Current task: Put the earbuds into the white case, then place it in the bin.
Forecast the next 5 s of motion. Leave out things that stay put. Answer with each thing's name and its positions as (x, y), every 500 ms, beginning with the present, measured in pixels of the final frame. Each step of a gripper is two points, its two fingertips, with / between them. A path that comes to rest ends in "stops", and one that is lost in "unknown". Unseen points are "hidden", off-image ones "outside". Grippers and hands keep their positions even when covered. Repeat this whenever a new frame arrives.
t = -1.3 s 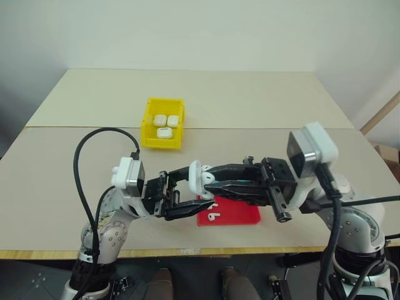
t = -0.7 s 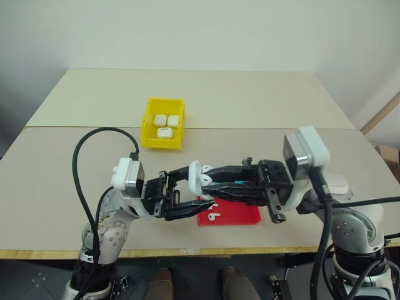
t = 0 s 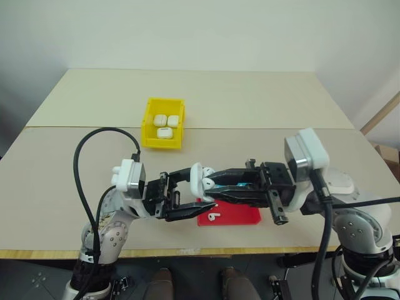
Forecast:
white earbud case: (202, 182) (202, 182) (202, 183) (202, 183) (202, 183) (205, 183) (208, 185) (209, 186) (206, 174) (200, 152) (171, 116)
white earbud: (208, 184) (208, 187) (207, 190) (207, 191) (207, 192) (209, 191) (212, 193) (214, 193) hidden hidden hidden
white earbud: (208, 172) (208, 173) (208, 174) (207, 175) (207, 176) (209, 176) (212, 178) (213, 179) hidden hidden hidden
left gripper: (206, 169)/(216, 204) (205, 170)/(216, 204) (205, 170)/(215, 204) (204, 170)/(215, 204) (204, 170)/(214, 204) (207, 170)/(216, 202) (209, 173)/(218, 203) (210, 173)/(218, 204) (205, 161)/(215, 189) (196, 142)/(211, 165) (161, 111)/(181, 121)
right gripper: (206, 177)/(204, 192) (205, 179)/(204, 196) (205, 174)/(206, 201) (209, 159)/(211, 202) (216, 136)/(215, 146) (185, 154)/(185, 157) (183, 168)/(184, 171) (189, 173)/(191, 176) (206, 160)/(207, 162) (227, 136)/(227, 138) (241, 142)/(242, 144)

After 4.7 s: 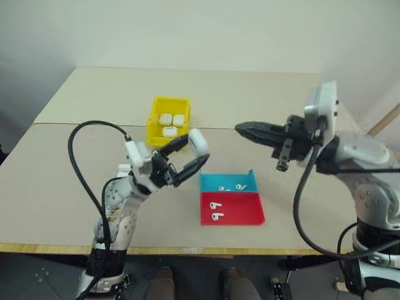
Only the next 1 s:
white earbud case: (198, 143) (170, 117) (174, 121)
left gripper: (193, 134)/(209, 155) (160, 113)/(179, 123) (162, 115)/(185, 120)
right gripper: (235, 126)/(235, 129) (245, 146)/(245, 148) (245, 150)/(245, 151)

